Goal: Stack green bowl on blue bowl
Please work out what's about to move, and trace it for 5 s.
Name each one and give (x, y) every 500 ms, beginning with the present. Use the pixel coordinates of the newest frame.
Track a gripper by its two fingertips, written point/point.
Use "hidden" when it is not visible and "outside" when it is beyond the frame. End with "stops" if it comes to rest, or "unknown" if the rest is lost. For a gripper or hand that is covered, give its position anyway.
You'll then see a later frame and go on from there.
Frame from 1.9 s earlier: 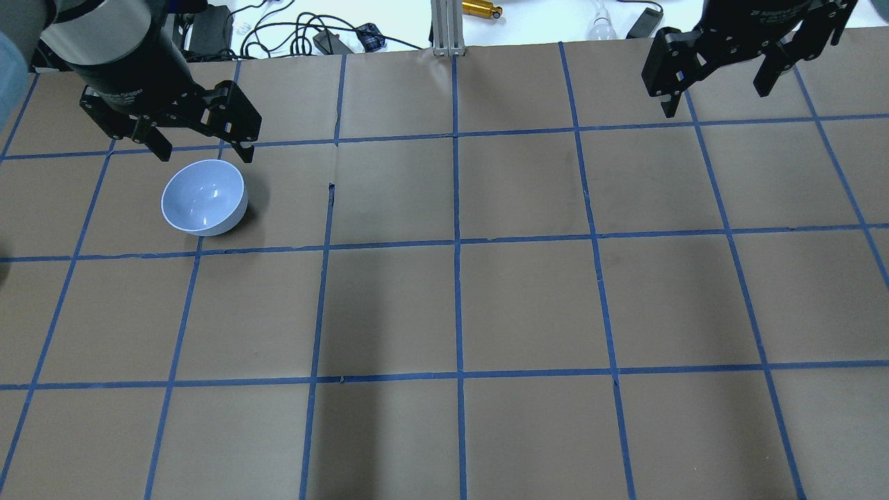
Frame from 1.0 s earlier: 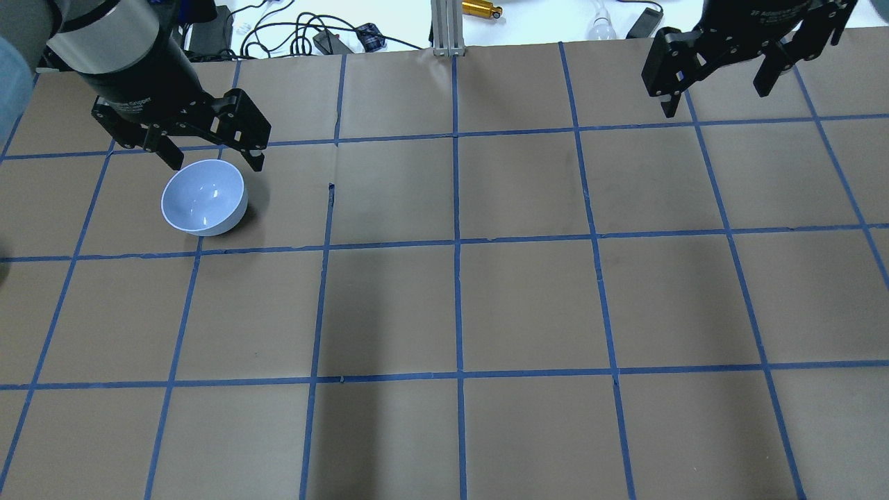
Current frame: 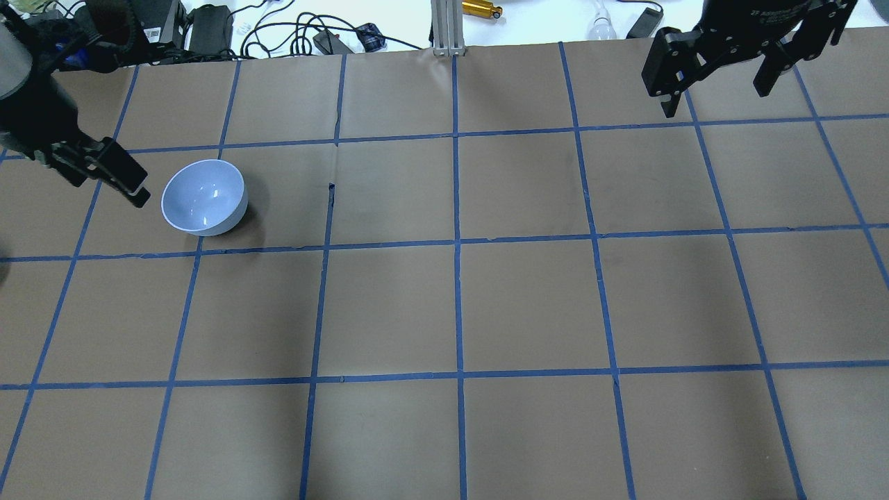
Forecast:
robot's left gripper: (84, 183)/(140, 202) (6, 198)/(38, 230) outside outside outside outside outside outside outside outside outside

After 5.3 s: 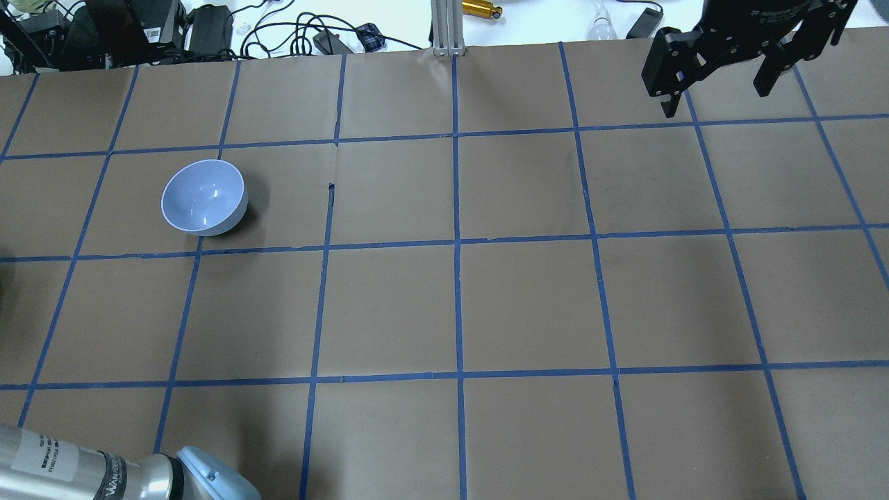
green bowl: hidden hidden hidden (24, 153) (92, 143) (159, 153) (181, 166) (190, 180) (198, 193) stops
robot's left gripper: outside outside outside outside (76, 184)/(75, 187) (150, 194)/(149, 197) (171, 211)/(170, 214) (171, 219)/(170, 221) (174, 207)/(167, 234) (164, 186)/(157, 234) (173, 159)/(177, 208)

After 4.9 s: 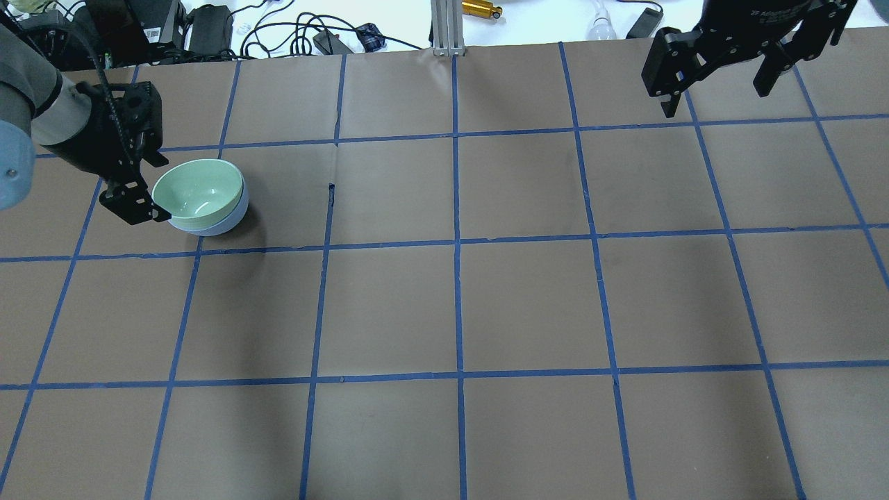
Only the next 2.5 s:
robot's left gripper: (165, 171)/(165, 220) (189, 144)/(207, 190) (203, 139)/(243, 174) (187, 149)/(246, 169) (214, 159)/(282, 164) (199, 166)/(270, 169)

